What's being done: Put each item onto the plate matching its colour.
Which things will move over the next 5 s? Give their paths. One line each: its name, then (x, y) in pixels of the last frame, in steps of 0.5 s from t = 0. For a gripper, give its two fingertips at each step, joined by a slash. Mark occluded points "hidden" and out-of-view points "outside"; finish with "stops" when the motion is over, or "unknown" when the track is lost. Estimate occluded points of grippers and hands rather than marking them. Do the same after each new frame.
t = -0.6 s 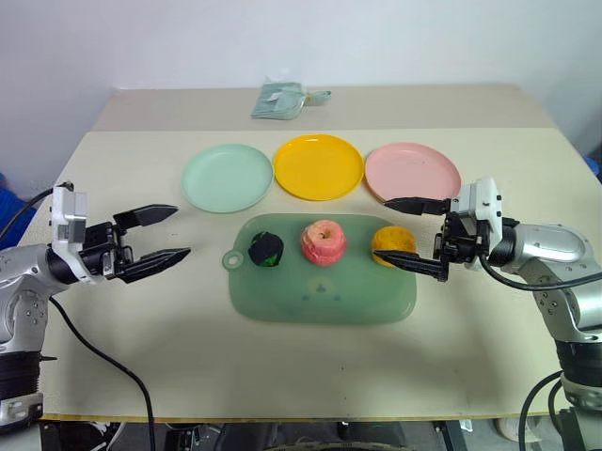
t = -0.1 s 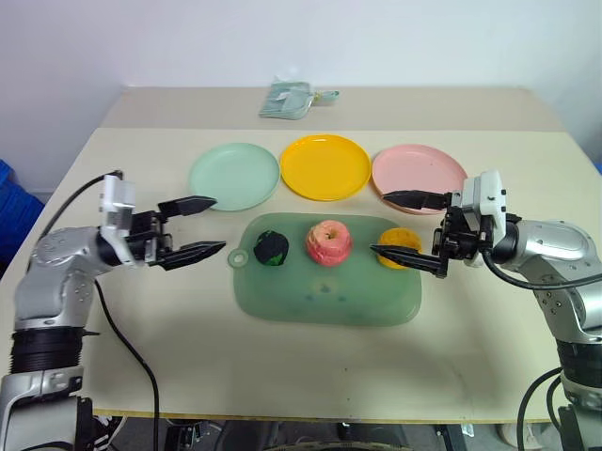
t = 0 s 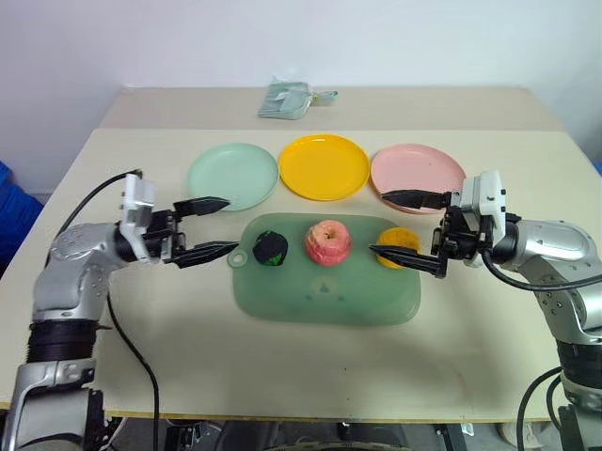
dark green round fruit: (271, 248) (271, 248) (271, 248) (274, 249) (274, 240) (251, 197) (223, 157) (224, 165) (223, 169) (218, 169) (213, 170)
pink-red apple: (328, 242) (328, 242) (328, 242) (328, 242) (329, 242) (330, 242) (329, 242) (327, 242) (325, 238) (344, 214) (418, 168)
left gripper: (230, 202)/(240, 243) (252, 214)/(260, 254) (274, 225)/(281, 265) (285, 230)/(291, 268) (283, 222)/(289, 253) (256, 182)/(266, 201) (226, 155)/(239, 170) (228, 189)/(238, 222) (235, 207)/(244, 253) (241, 200)/(252, 245) (249, 181)/(267, 221)
right gripper: (380, 195)/(368, 246) (373, 196)/(361, 247) (367, 196)/(354, 247) (365, 196)/(351, 246) (366, 192)/(351, 242) (365, 169)/(344, 217) (351, 156)/(327, 199) (322, 190)/(305, 232) (311, 210)/(298, 249) (336, 190)/(320, 217) (415, 137)/(390, 149)

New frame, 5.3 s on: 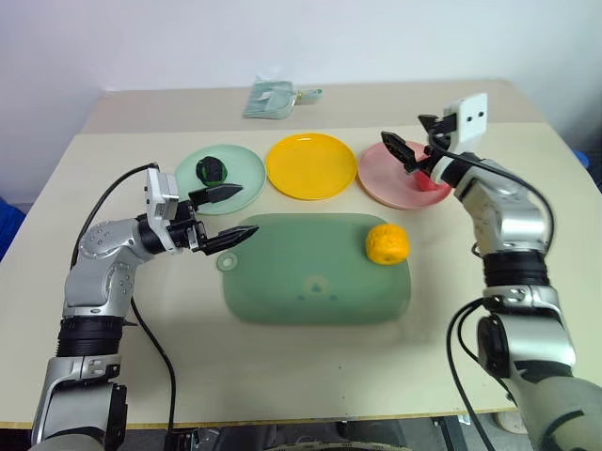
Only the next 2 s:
pink-red apple: (432, 172) (444, 175) stops
yellow-orange citrus fruit: (387, 243) (393, 246) (387, 241) (337, 164) (312, 164)
left gripper: (244, 187)/(260, 226) (259, 219)/(262, 267) (264, 219)/(266, 267) (233, 165)/(259, 194) (229, 161)/(260, 189)
right gripper: (419, 116)/(381, 133) (386, 202)/(369, 236) (383, 222)/(366, 255) (342, 151)/(317, 176) (334, 110)/(302, 133)

